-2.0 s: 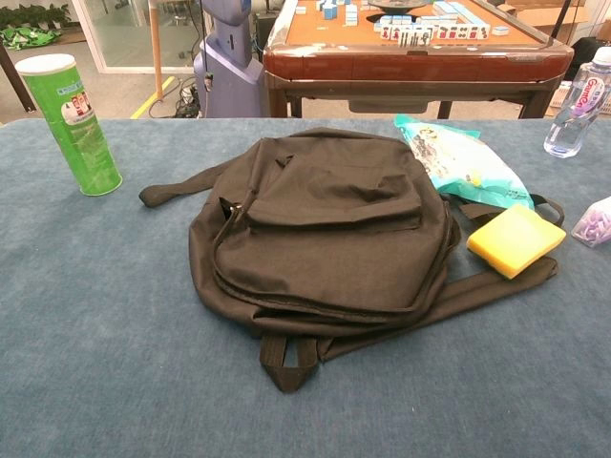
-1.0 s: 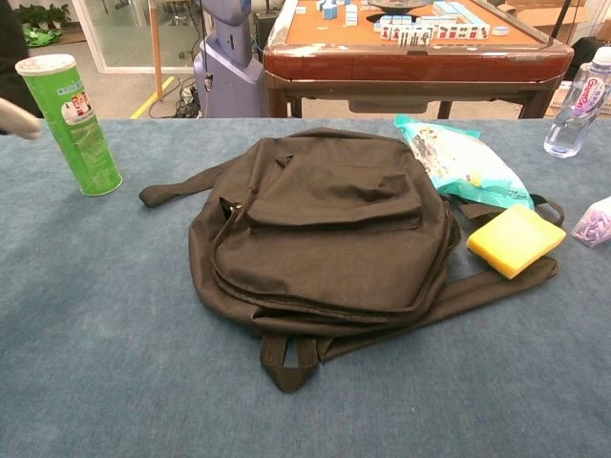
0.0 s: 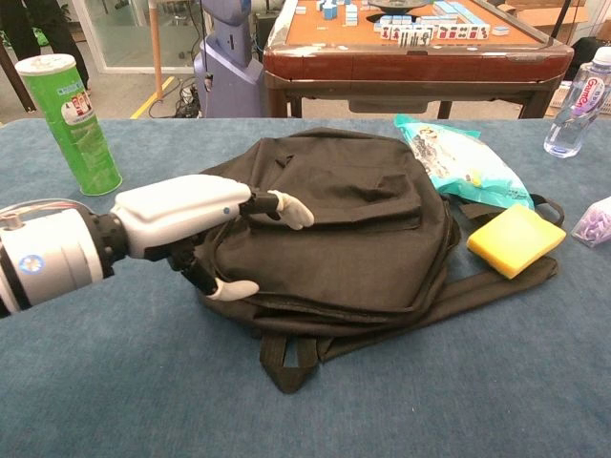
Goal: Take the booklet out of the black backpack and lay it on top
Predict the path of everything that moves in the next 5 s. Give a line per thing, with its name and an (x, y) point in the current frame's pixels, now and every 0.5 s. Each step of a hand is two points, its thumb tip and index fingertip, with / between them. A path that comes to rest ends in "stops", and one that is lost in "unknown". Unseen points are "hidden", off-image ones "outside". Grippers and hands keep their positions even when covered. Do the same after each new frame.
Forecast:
black backpack: (323, 239) (323, 239) (323, 238) (323, 236) (322, 231) (320, 224) stops
left hand: (259, 287)/(313, 222) (280, 318)/(336, 252) (303, 310)/(347, 249) (317, 260)/(344, 215) (313, 177)/(331, 145) (307, 125)/(320, 102) (303, 109)/(314, 90) (301, 112)/(312, 95) (299, 115)/(310, 98) (290, 115)/(302, 99) (284, 116)/(295, 100)
right hand: outside outside outside outside outside (443, 248)/(411, 231) (389, 270)/(361, 248) (395, 288)/(371, 264) (387, 296)/(361, 253) (357, 298)/(333, 255) (359, 296)/(335, 252)

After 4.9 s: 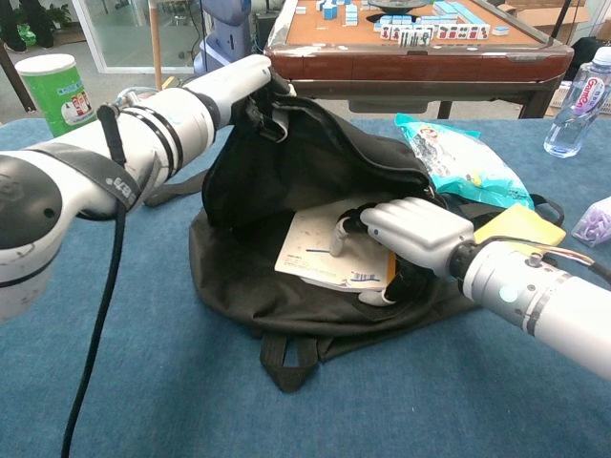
black backpack: (320, 223) (320, 224) (320, 224) (320, 224) (319, 221) (321, 217) (321, 219) (323, 238) stops
white and yellow booklet: (341, 239) (341, 238) (341, 234) (338, 219) (338, 207) (346, 187) (386, 153) (477, 81) (444, 113) (425, 167) (413, 188)
left hand: (284, 115)/(296, 99) (282, 118)/(293, 101) (280, 119)/(290, 102) (277, 119)/(287, 102) (275, 115)/(285, 99) (276, 109)/(285, 93) (271, 119)/(282, 103) (275, 166)/(287, 136) (230, 150)/(236, 75) (190, 139)/(194, 67) (107, 140)/(120, 47)
right hand: (359, 297)/(335, 254) (360, 294)/(334, 244) (360, 284)/(334, 237) (355, 252)/(342, 236) (361, 213)/(352, 212) (357, 177)/(346, 183) (416, 60)/(400, 67) outside (482, 0)/(468, 0) (450, 77)/(455, 0) (557, 59)/(575, 0)

